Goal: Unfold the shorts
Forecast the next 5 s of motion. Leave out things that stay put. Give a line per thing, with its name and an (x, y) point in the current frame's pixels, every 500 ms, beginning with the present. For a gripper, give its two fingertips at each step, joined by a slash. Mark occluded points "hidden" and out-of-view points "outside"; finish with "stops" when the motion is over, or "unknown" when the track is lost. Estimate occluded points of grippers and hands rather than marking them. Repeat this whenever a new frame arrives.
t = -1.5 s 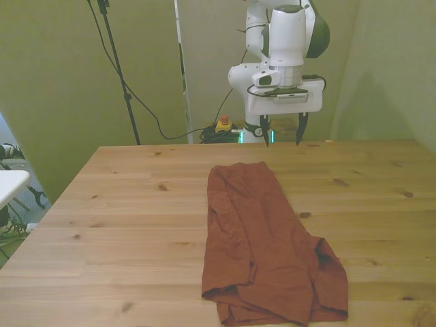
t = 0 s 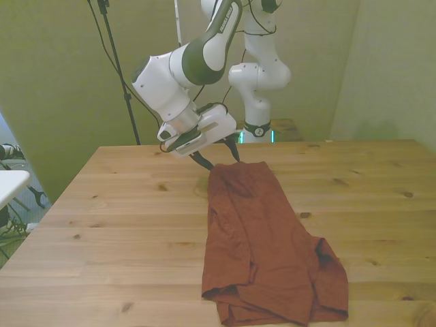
rust-orange shorts: (268, 250) (268, 250) (268, 250) (270, 251) (271, 252) (271, 251) (272, 247) (274, 244) (277, 242) stops
gripper: (214, 168)/(236, 159) (215, 170)/(237, 161) (217, 172)/(240, 162) (221, 172)/(238, 164) (226, 170)/(234, 166) (226, 164)/(226, 164) (250, 150)/(250, 150) (283, 153)/(283, 153) (301, 144)/(301, 144) (303, 147)/(303, 147) (331, 165)/(339, 159)

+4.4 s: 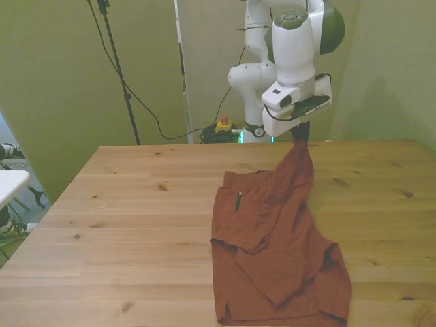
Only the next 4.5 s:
gripper: (301, 145)/(301, 145) (323, 162)/(329, 158) (338, 165)/(356, 156) (232, 194)/(265, 190) (208, 217)/(232, 216) (217, 225)/(242, 222) (223, 229)/(248, 225) (232, 229)/(238, 227) (237, 227)/(237, 227) (274, 219)/(274, 219)

